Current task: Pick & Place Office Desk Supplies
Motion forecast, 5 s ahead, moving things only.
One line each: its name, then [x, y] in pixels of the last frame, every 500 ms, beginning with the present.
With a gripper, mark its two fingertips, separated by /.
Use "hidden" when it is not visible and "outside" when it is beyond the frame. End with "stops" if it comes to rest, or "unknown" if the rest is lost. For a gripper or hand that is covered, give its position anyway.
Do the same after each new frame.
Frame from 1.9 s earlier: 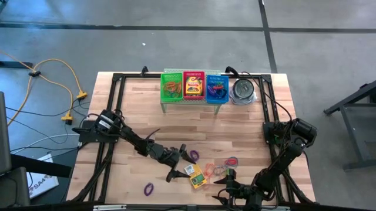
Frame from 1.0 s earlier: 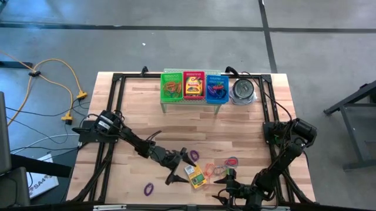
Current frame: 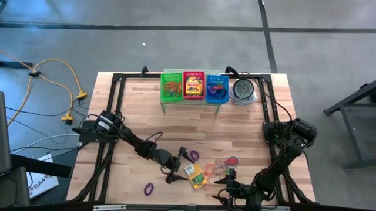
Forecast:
robot's left gripper: [195, 165]/[188, 180] [193, 168]/[184, 180] [193, 162]/[186, 176] [193, 162]/[187, 176] [193, 162]/[188, 176] [188, 165]/[183, 180] [189, 166]/[184, 181] [188, 165]/[184, 178] [186, 168]/[186, 170] stops
robot's right gripper: [213, 196]/[214, 183] [213, 196]/[214, 183] [212, 195]/[214, 183] [213, 195]/[214, 183] [213, 195]/[214, 183] [213, 195]/[214, 183] [213, 195]/[214, 183] [213, 195]/[214, 183] [213, 195]/[214, 183] [210, 197]/[210, 185] [210, 198]/[209, 191]

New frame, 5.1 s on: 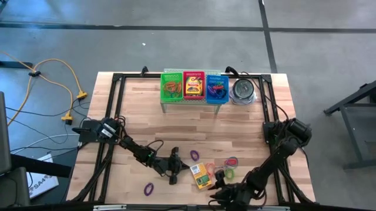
robot's left gripper: [187, 170]/[187, 170] [185, 173]/[185, 173] [186, 173]/[186, 173] [185, 175]/[185, 175] [184, 177]/[184, 177] stops
robot's right gripper: [210, 196]/[208, 190] [210, 199]/[208, 194] [206, 202]/[205, 196] [206, 192]/[205, 187] [207, 193]/[205, 180] [213, 198]/[209, 187] [208, 195]/[204, 187] [207, 194]/[203, 186] [202, 189]/[199, 182] [203, 177]/[201, 170] [203, 177]/[202, 172]

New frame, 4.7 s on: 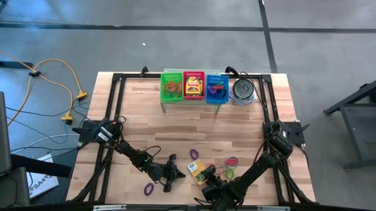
yellow crayon box: [199, 172] [199, 172] [199, 174] [199, 177] [201, 181] [204, 185] [202, 178] [201, 162] [197, 158] stops
robot's left gripper: [183, 178]/[183, 178] [183, 178]/[183, 178] [184, 180]/[184, 180] [185, 180]/[185, 180] [186, 184]/[185, 187] [188, 182]/[183, 191] [195, 167]/[190, 176] [194, 160]/[190, 169] [196, 151]/[193, 161] stops
robot's right gripper: [203, 176]/[201, 170] [204, 177]/[203, 176] [205, 179]/[205, 179] [202, 182]/[202, 182] [202, 181]/[202, 181] [206, 185]/[206, 185] [205, 181]/[205, 181] [202, 162]/[202, 162] [196, 156]/[196, 155] stops

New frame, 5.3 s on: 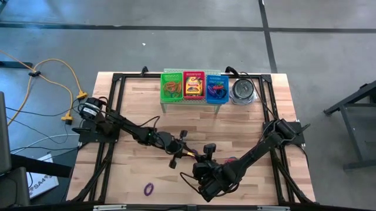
yellow crayon box: [196, 156] [194, 156] [197, 130] [201, 103] [201, 83] [197, 71] [193, 76] [192, 79] [192, 82] stops
robot's left gripper: [195, 154]/[195, 155] [195, 156]/[194, 157] [195, 148]/[195, 149] [199, 120]/[199, 121] [202, 78]/[203, 79] [197, 71]/[198, 71] [192, 76]/[194, 76] [190, 76]/[193, 76] [196, 75]/[200, 76] [203, 96]/[201, 103] [181, 145]/[179, 153]
robot's right gripper: [195, 155]/[195, 155] [195, 159]/[195, 156] [208, 165]/[211, 156] [215, 165]/[219, 156] [215, 163]/[219, 155] [216, 166]/[220, 157] [216, 165]/[220, 157] [216, 166]/[220, 157] [216, 166]/[220, 157] [216, 166]/[220, 157] [208, 161]/[213, 153]

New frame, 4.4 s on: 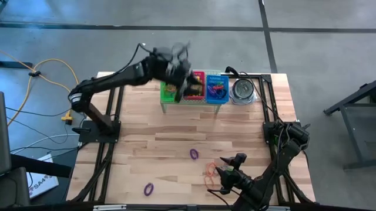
robot's left gripper: [206, 83]/[205, 89] [184, 139]/[182, 147] [182, 143]/[180, 151] [167, 140]/[166, 147] [150, 147]/[151, 154] [146, 165]/[148, 173] [145, 173]/[149, 178] [145, 181]/[150, 186] [143, 185]/[148, 189] [142, 186]/[147, 191] [141, 186]/[144, 189]
robot's right gripper: [216, 165]/[220, 157] [210, 163]/[215, 155] [208, 158]/[213, 150] stops

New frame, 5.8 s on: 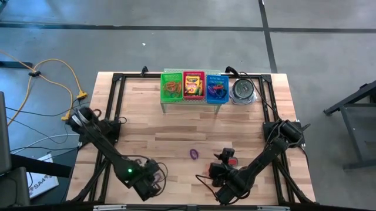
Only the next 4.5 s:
purple hair tie: [155, 178] [179, 157] [188, 159] [193, 159] [194, 161] [195, 163] stops
robot's left gripper: [152, 179]/[152, 179] [176, 156]/[176, 156] [189, 157]/[189, 157] [193, 156]/[193, 157] [193, 160]/[193, 160] [193, 160]/[193, 160] [193, 160]/[194, 162] [193, 159]/[193, 160] [195, 164]/[195, 165] [194, 163]/[194, 166]
robot's right gripper: [211, 161]/[214, 153] [207, 163]/[210, 155] [201, 171]/[204, 160] [191, 169]/[194, 159] [191, 171]/[194, 160] [192, 168]/[194, 161] [194, 166]/[194, 165] stops

